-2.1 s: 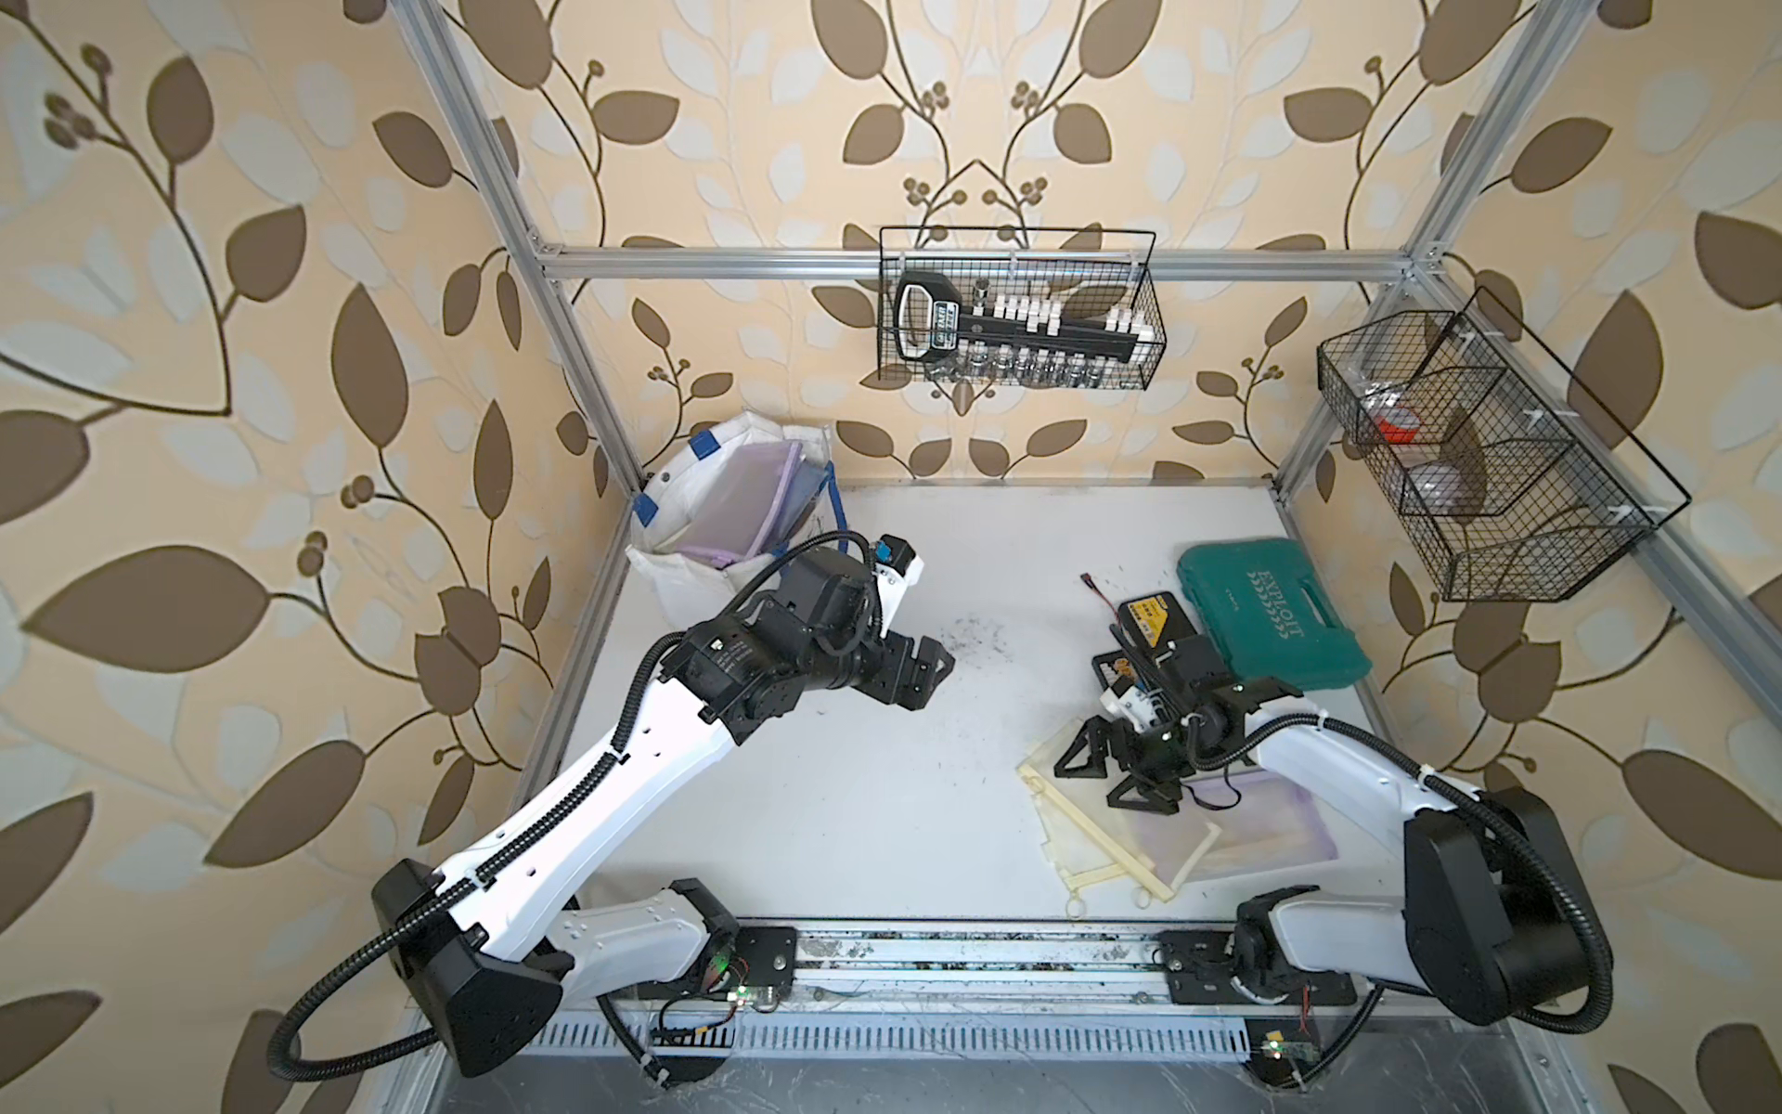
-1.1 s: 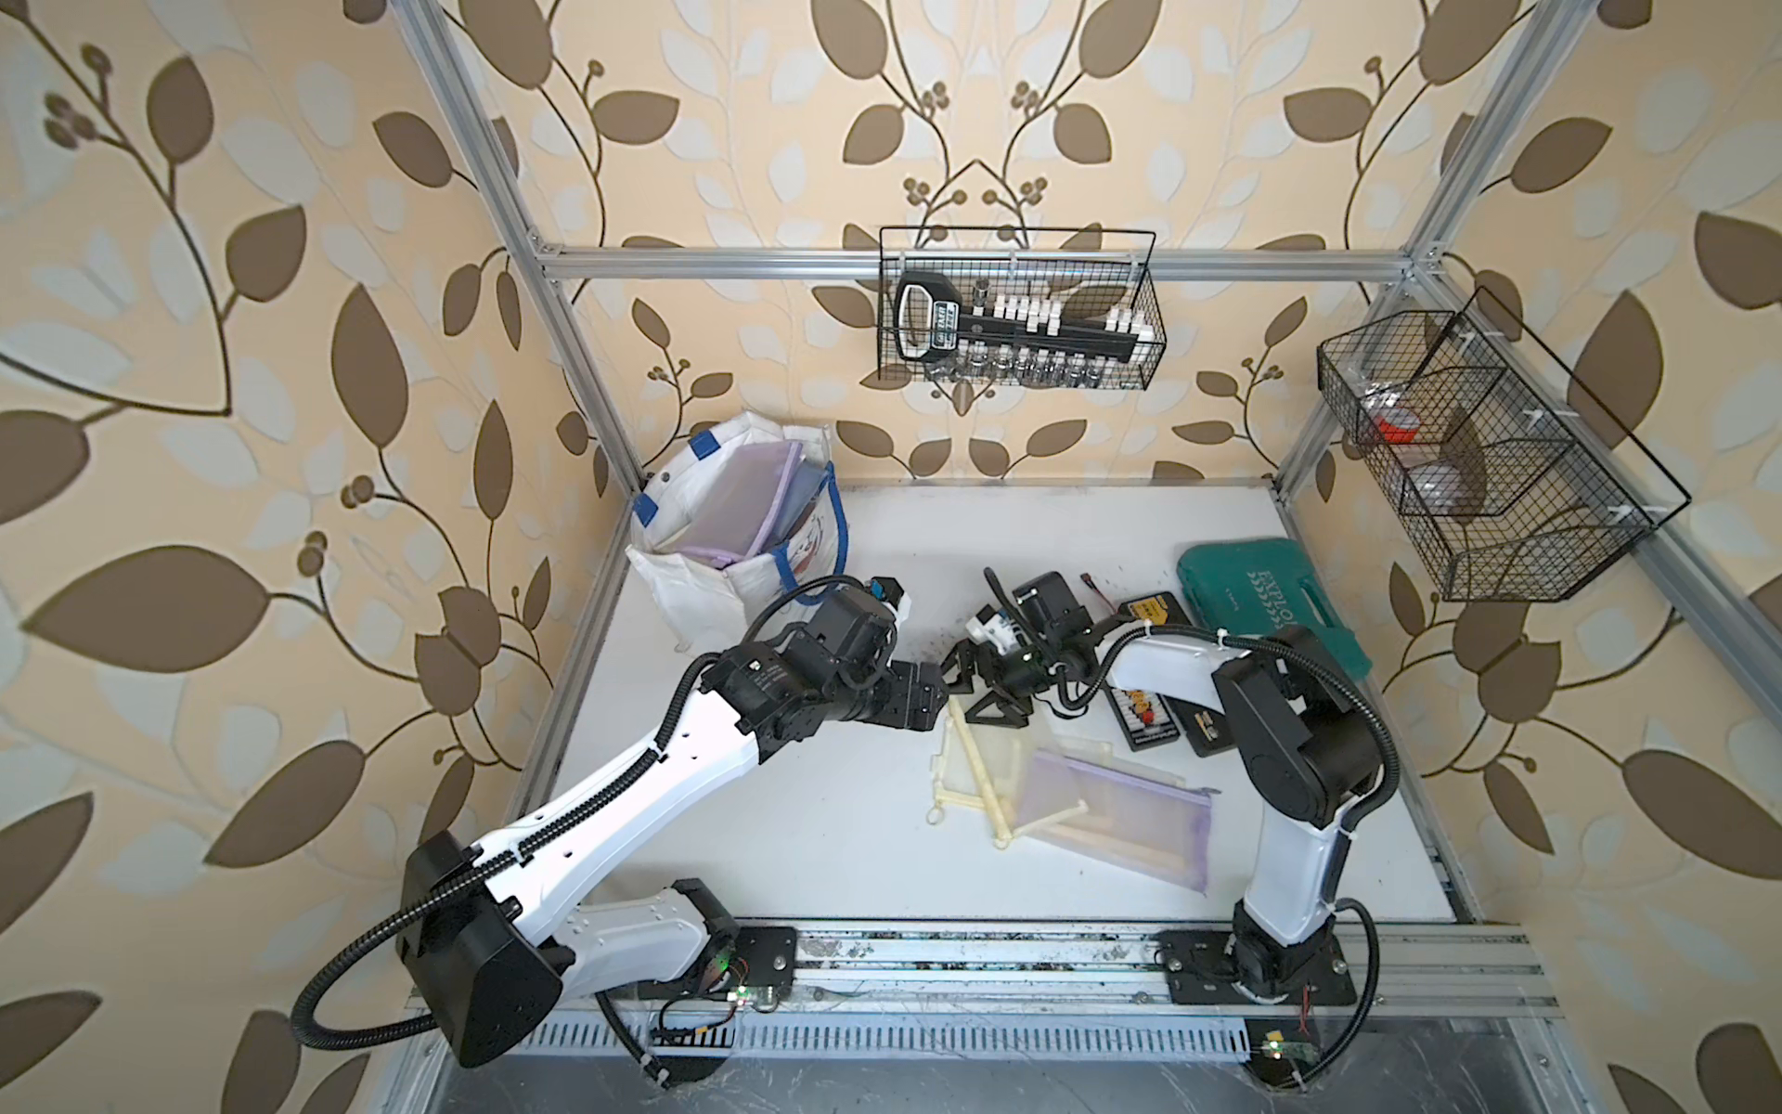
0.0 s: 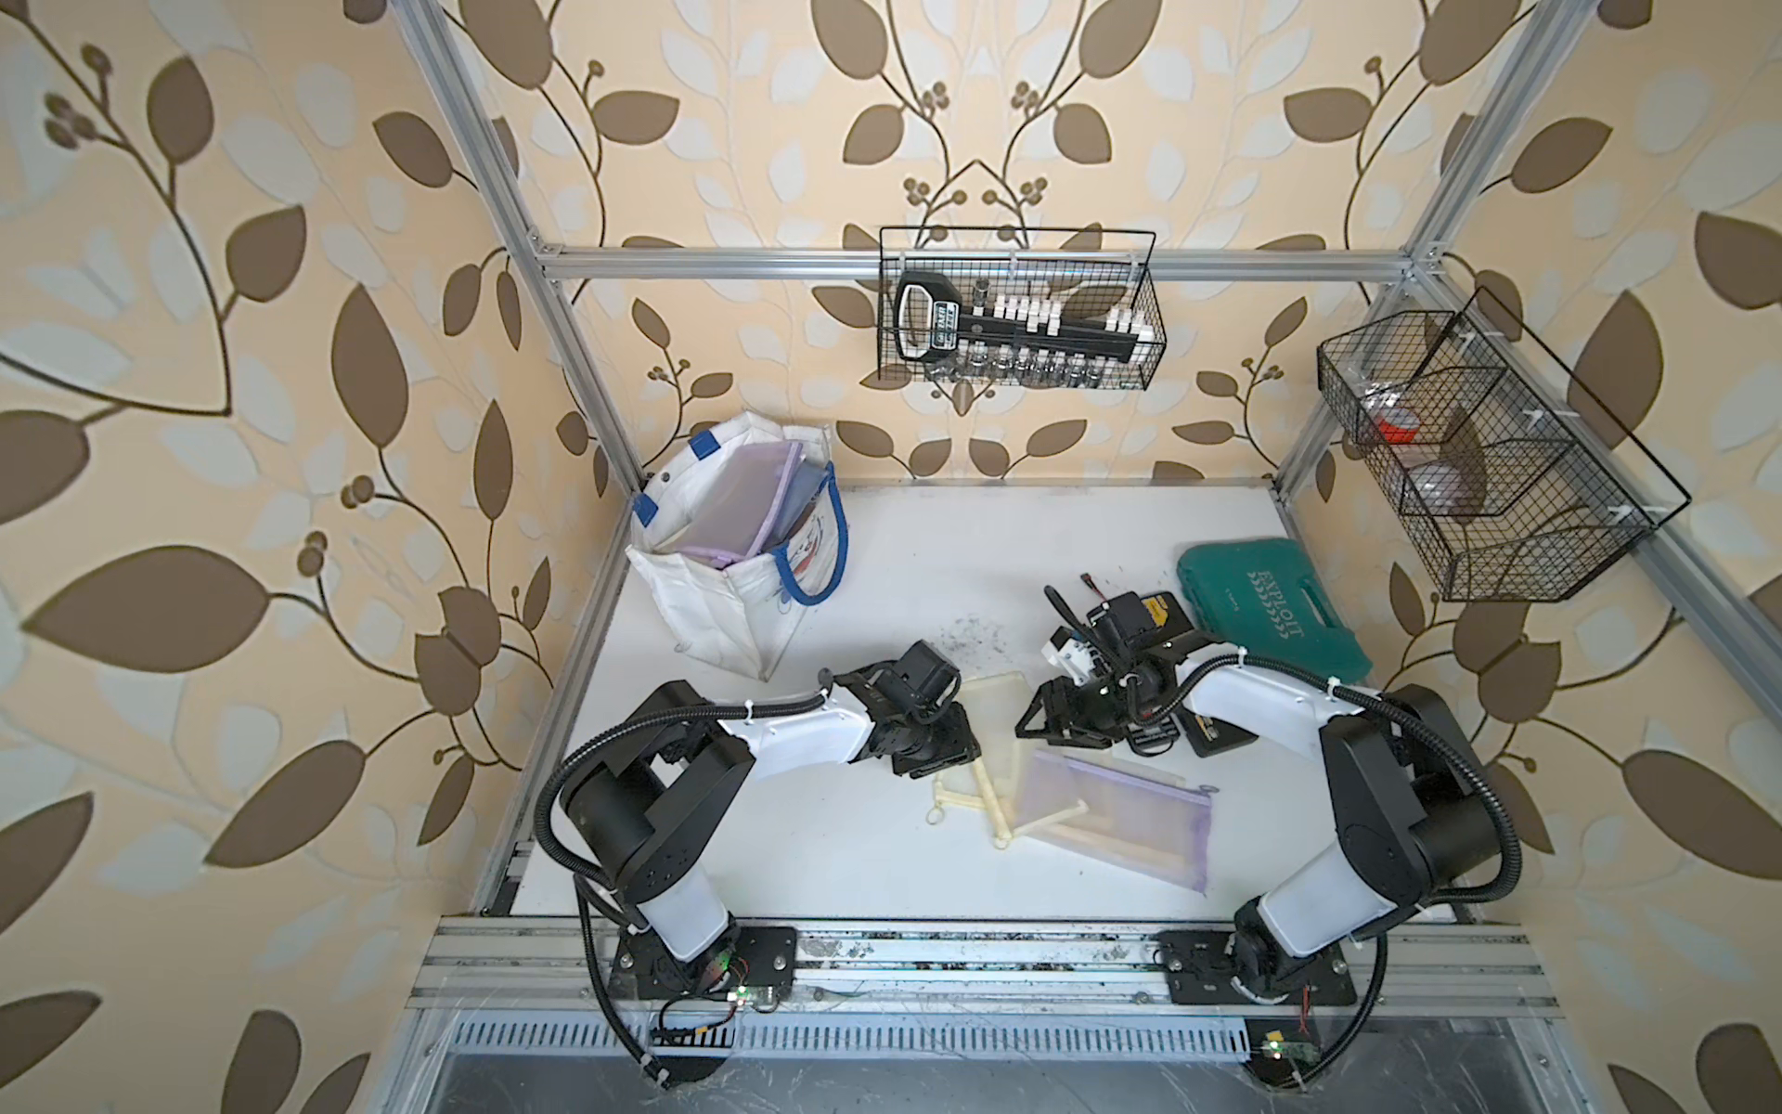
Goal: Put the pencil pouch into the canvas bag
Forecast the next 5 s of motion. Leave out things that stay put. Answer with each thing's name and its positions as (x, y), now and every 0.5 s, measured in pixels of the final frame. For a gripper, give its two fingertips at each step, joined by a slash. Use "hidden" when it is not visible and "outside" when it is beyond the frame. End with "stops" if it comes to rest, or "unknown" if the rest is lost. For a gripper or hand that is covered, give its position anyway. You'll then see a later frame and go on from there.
pale yellow mesh pouch: (1013, 755) (1016, 752) (997, 694) (977, 636) hidden hidden hidden (741, 504) (738, 506) (731, 500) (726, 495)
robot's left gripper: (952, 760)/(979, 752) (985, 750)/(991, 747) (981, 737)/(981, 737) (981, 654)/(981, 654) (836, 497)/(836, 497) (721, 421)/(721, 421) (762, 496)/(762, 496) (753, 485)/(796, 493) (739, 512)/(777, 510) (713, 486)/(772, 483) (793, 561)/(868, 571)
robot's right gripper: (1018, 732)/(1047, 741) (1018, 740)/(1023, 742) (1030, 697)/(1060, 707) (1034, 682)/(1073, 696) (1040, 623)/(1083, 637) (1040, 622)/(1085, 637) (1039, 611)/(1083, 627) (1041, 607)/(1085, 624) (1042, 608)/(1087, 625) (1056, 676)/(1104, 692) (1033, 767)/(1085, 783)

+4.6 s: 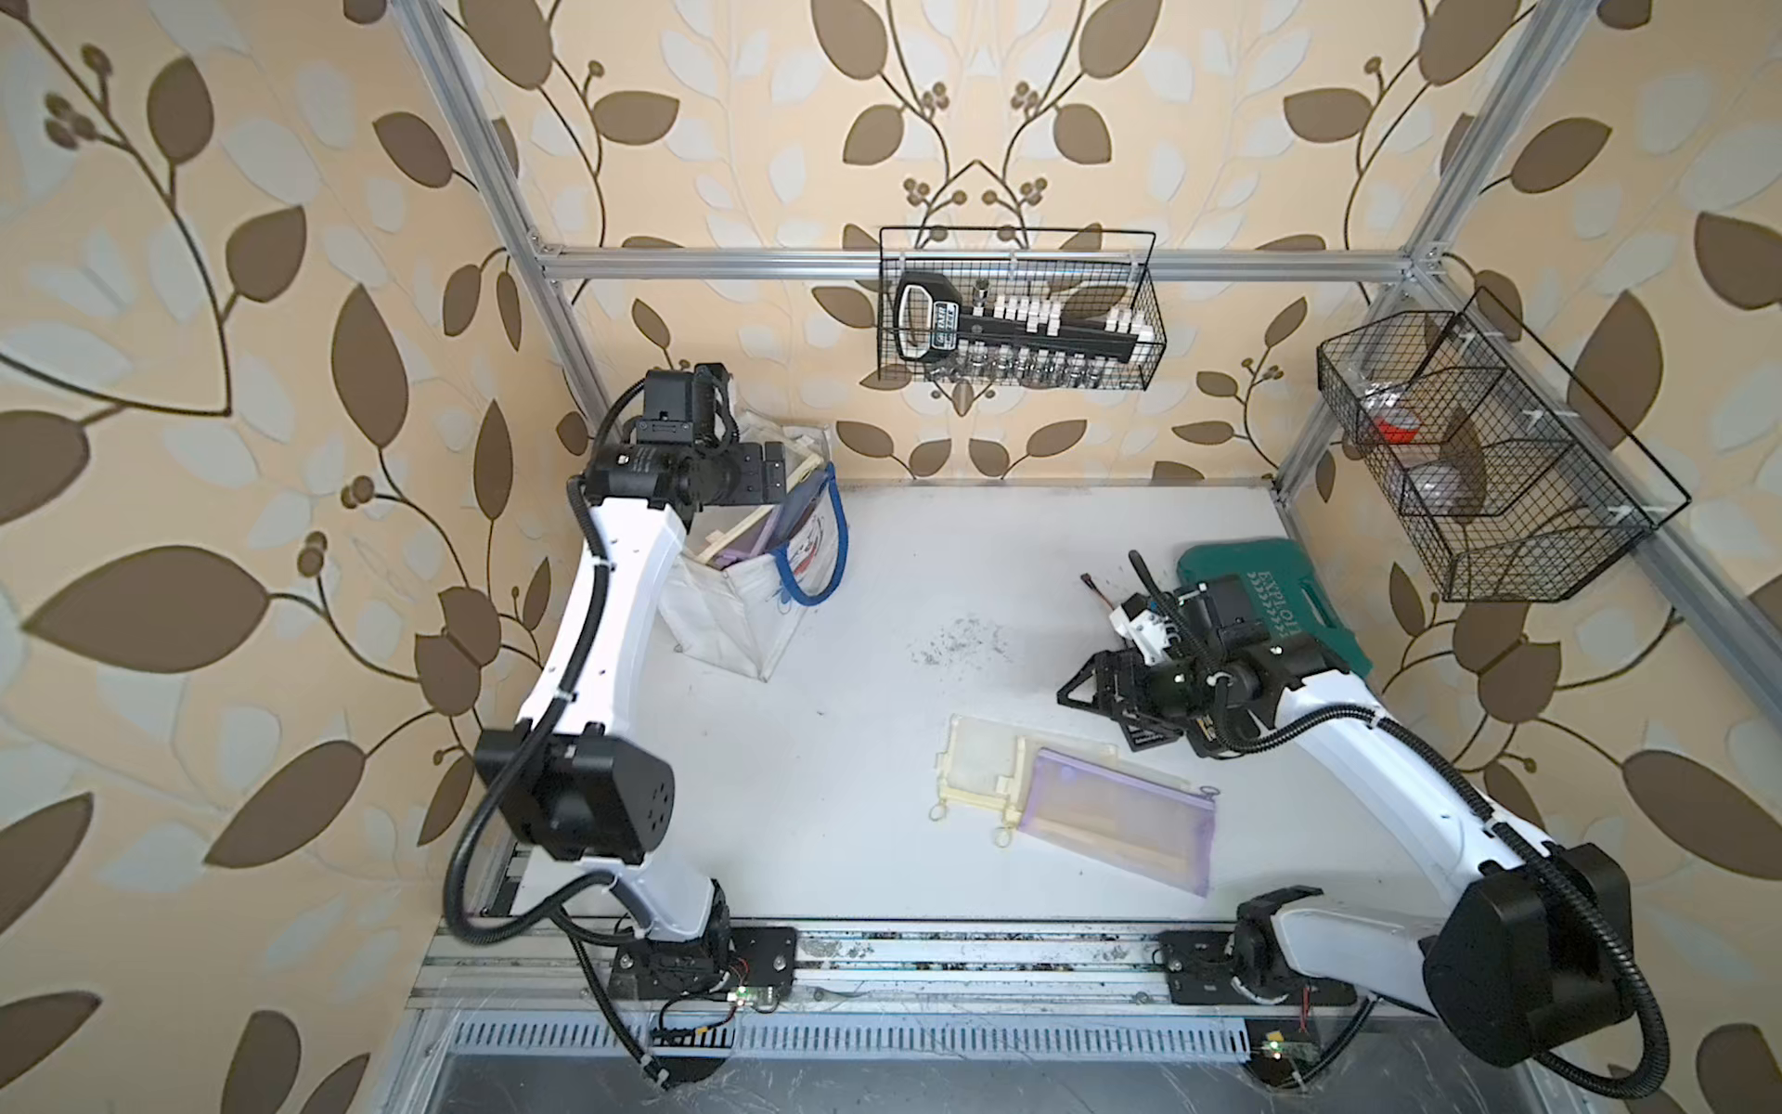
purple mesh pouch: (1114, 816) (1114, 816) (1038, 776) (1003, 753) (1000, 757) (1001, 768) (1002, 778) (997, 735) (961, 615) (955, 607) hidden
pale yellow mesh pouch: (1100, 813) (1100, 813) (1026, 773) (995, 747) (999, 746) (1008, 749) (1017, 751) (1013, 746) stops
pale yellow mesh pouch: (1019, 774) (1019, 774) (957, 732) (934, 712) stops
robot's left gripper: (711, 475)/(783, 473) (809, 593)/(883, 603) (808, 658)/(880, 662) (827, 721)/(893, 716) (899, 777)/(950, 773) (930, 780)/(963, 773) (960, 746)/(976, 742) (921, 710)/(969, 698) (909, 629)/(949, 608) (935, 605)/(935, 605) (813, 487)/(814, 487)
robot's right gripper: (1060, 698)/(1109, 715) (1016, 779)/(1068, 793) (930, 723)/(975, 745) (927, 676)/(971, 693) (993, 711)/(1045, 718) (1001, 748)/(1046, 752) (1009, 767)/(1022, 768) (1007, 722)/(1009, 722) (990, 608)/(990, 608) (980, 596)/(983, 598) (981, 582)/(1011, 589)

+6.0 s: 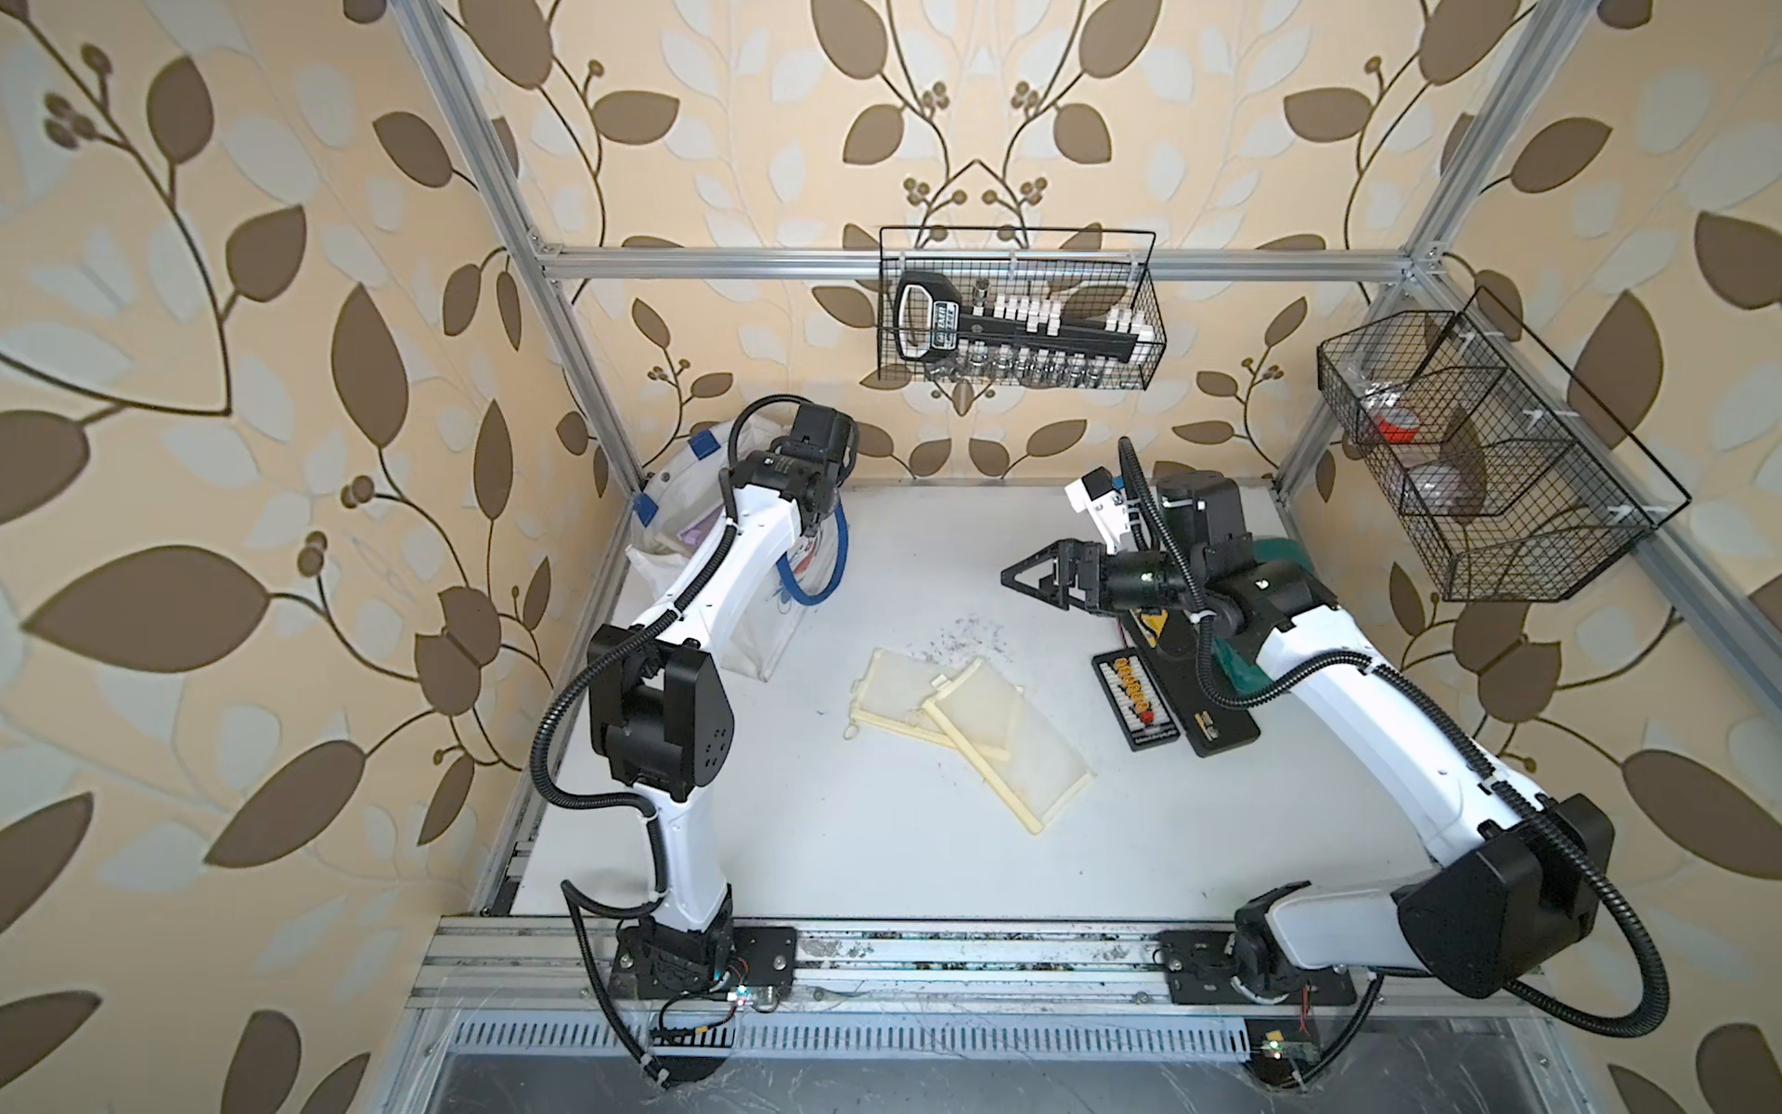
pale yellow mesh pouch: (1005, 744) (1005, 744) (1005, 744) (1005, 744) (1005, 744) (1005, 744) (1006, 744) (1010, 746) (1019, 724) (996, 647) (964, 662)
robot's left gripper: (771, 494)/(771, 494) (748, 507)/(785, 513) (768, 477)/(793, 473) (762, 521)/(783, 516) (728, 502)/(770, 495) (841, 637)/(896, 635) (919, 736)/(960, 722) (962, 761)/(995, 743) (964, 755)/(990, 741) (913, 679)/(946, 651) (928, 631)/(936, 614)
robot's right gripper: (1004, 577)/(1039, 586) (1007, 573)/(1042, 584) (1010, 574)/(1045, 585) (1013, 573)/(1048, 585) (1012, 604)/(1050, 616) (1014, 670)/(1060, 683) (1020, 713)/(1061, 726) (1022, 749)/(1045, 756) (1028, 728)/(1029, 728) (1004, 644)/(1005, 644) (970, 659)/(970, 659)

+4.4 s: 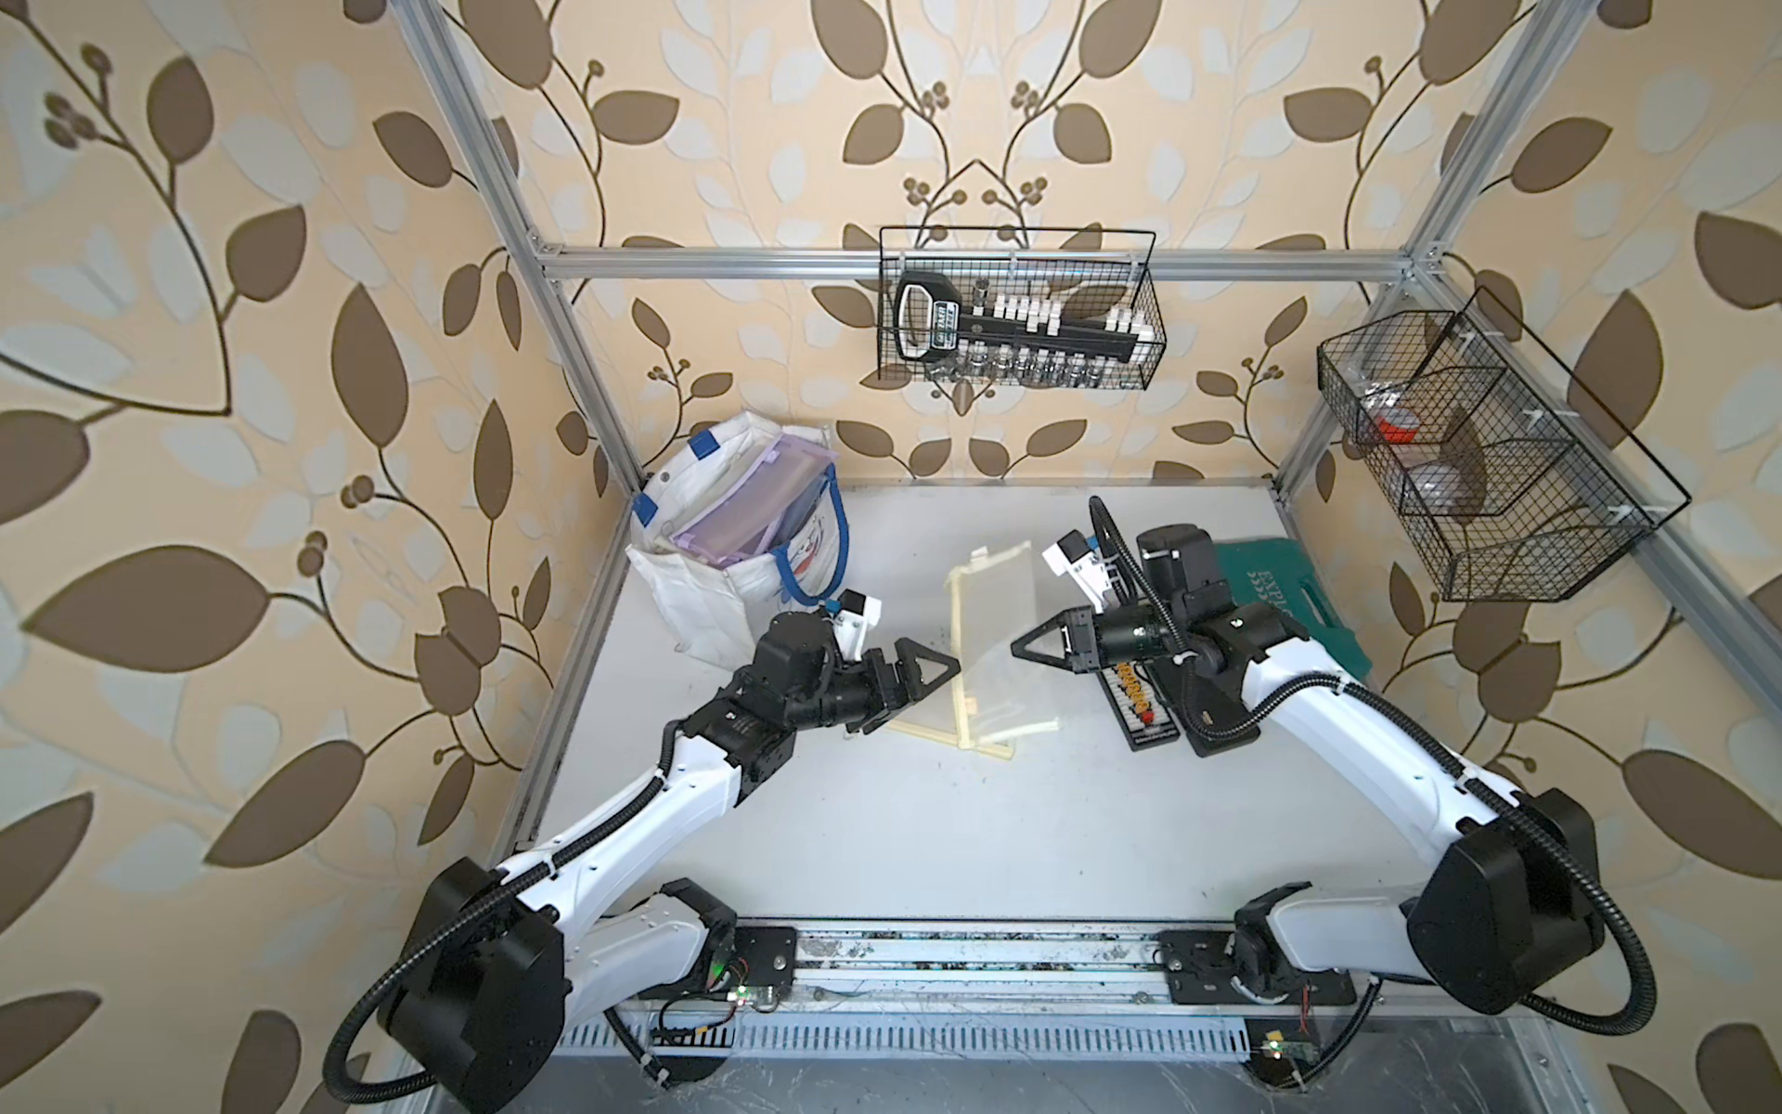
pale yellow mesh pouch: (1002, 643) (971, 659) (923, 651) hidden hidden hidden hidden (743, 510) stops
robot's left gripper: (919, 691)/(956, 666) (925, 639)/(938, 612) (913, 627)/(914, 627) (810, 465)/(811, 465) (750, 430)/(750, 430) (774, 474)/(774, 474) (762, 492)/(808, 504) (731, 461)/(773, 454) (740, 522)/(776, 516) (711, 487)/(762, 482) (804, 611)/(861, 605)
robot's right gripper: (1012, 649)/(1013, 649) (974, 656)/(974, 656) (963, 649)/(969, 648) (963, 624)/(999, 620) (981, 612)/(1018, 610) (992, 603)/(1030, 604) (994, 602)/(1031, 604) (994, 603)/(1030, 606) (996, 602)/(1034, 607) (992, 610)/(1034, 618) (961, 637)/(1008, 641)

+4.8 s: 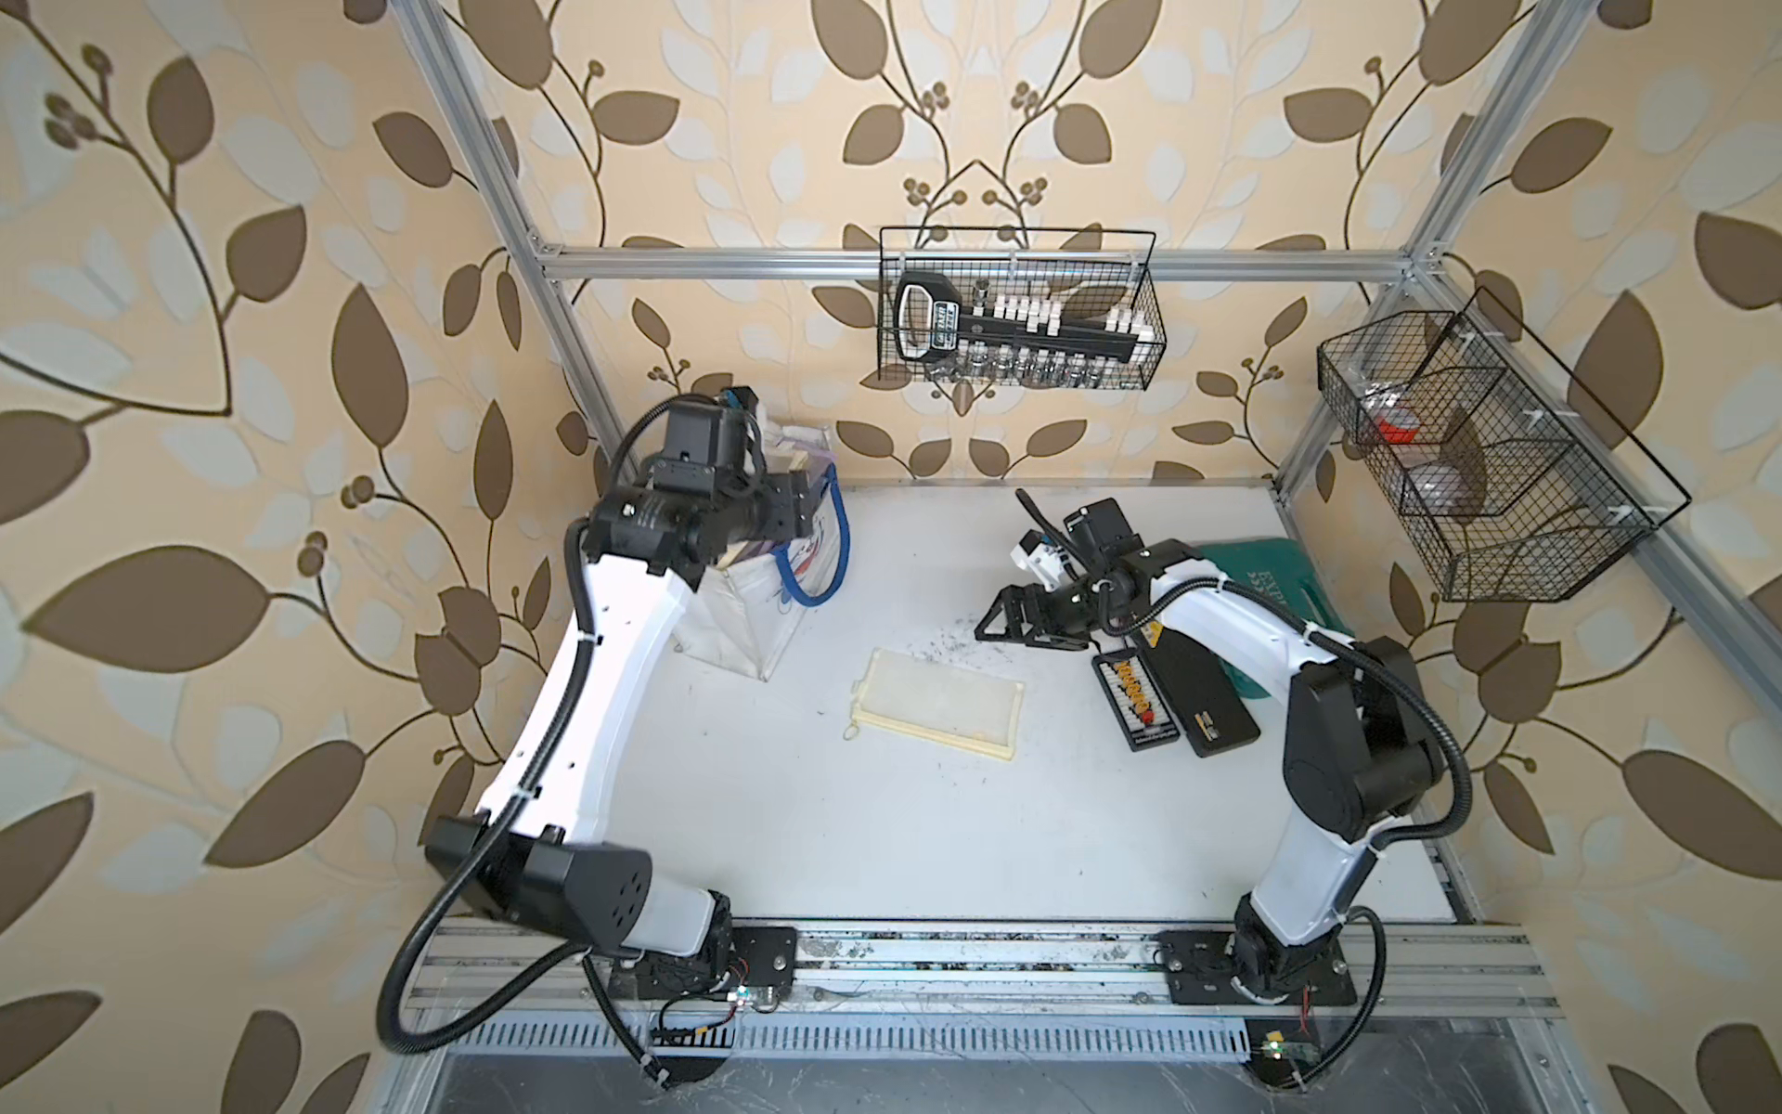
pale yellow mesh pouch: (936, 705) (940, 721) (944, 737) (952, 744) (966, 738) (972, 696) (976, 659) (972, 645) (969, 641) (967, 646) (963, 654)
robot's left gripper: (745, 501)/(807, 499) (846, 742)/(897, 726) (866, 764)/(907, 734) (884, 743)/(918, 712) (913, 723)/(936, 699) (899, 712)/(924, 694) (922, 660)/(942, 645) (928, 637)/(943, 623) (921, 637)/(933, 624) (935, 616)/(938, 613) (899, 587)/(900, 587)
robot's right gripper: (978, 634)/(1024, 642) (943, 655)/(988, 655) (954, 699)/(985, 697) (956, 728)/(983, 729) (953, 731)/(967, 734) (960, 693)/(962, 693) (954, 649)/(955, 649) (951, 641)/(951, 641) (961, 636)/(961, 636) (960, 636)/(960, 635) (982, 605)/(994, 605)

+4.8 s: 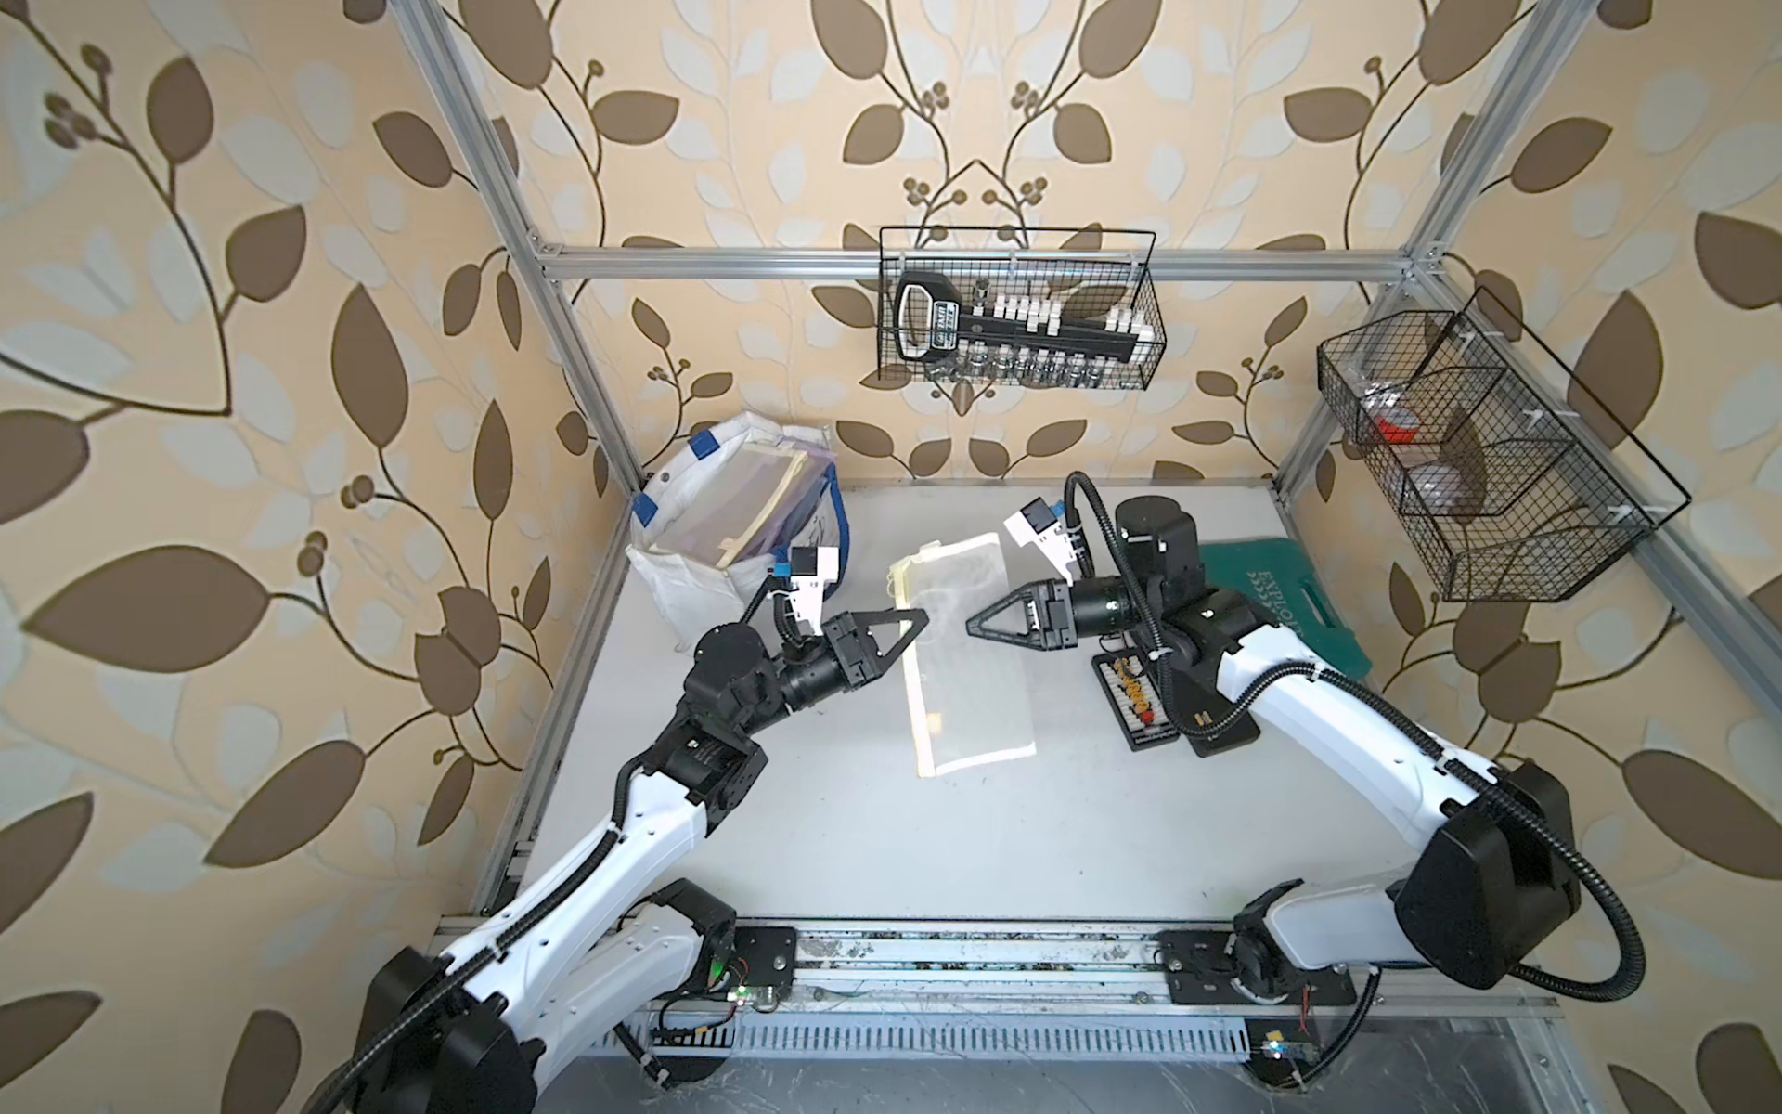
pale yellow mesh pouch: (963, 654) hidden hidden hidden hidden hidden (757, 505) (754, 508) (746, 505) stops
robot's left gripper: (924, 615)/(924, 614) (804, 485)/(804, 485) (735, 412)/(736, 413) (748, 418)/(749, 418) (774, 486)/(783, 492) (772, 471)/(823, 484) (744, 478)/(782, 476) (747, 519)/(787, 515) (670, 521)/(751, 514) (676, 690)/(751, 670) (682, 684)/(751, 668)
robot's right gripper: (968, 626)/(970, 624) (984, 583)/(1010, 581) (990, 592)/(1020, 590) (997, 585)/(1027, 585) (996, 584)/(1026, 585) (997, 583)/(1027, 583) (1000, 584)/(1030, 586) (1032, 560)/(1065, 568) (1091, 561)/(1136, 578) (1150, 611)/(1209, 631) (1153, 633)/(1219, 636)

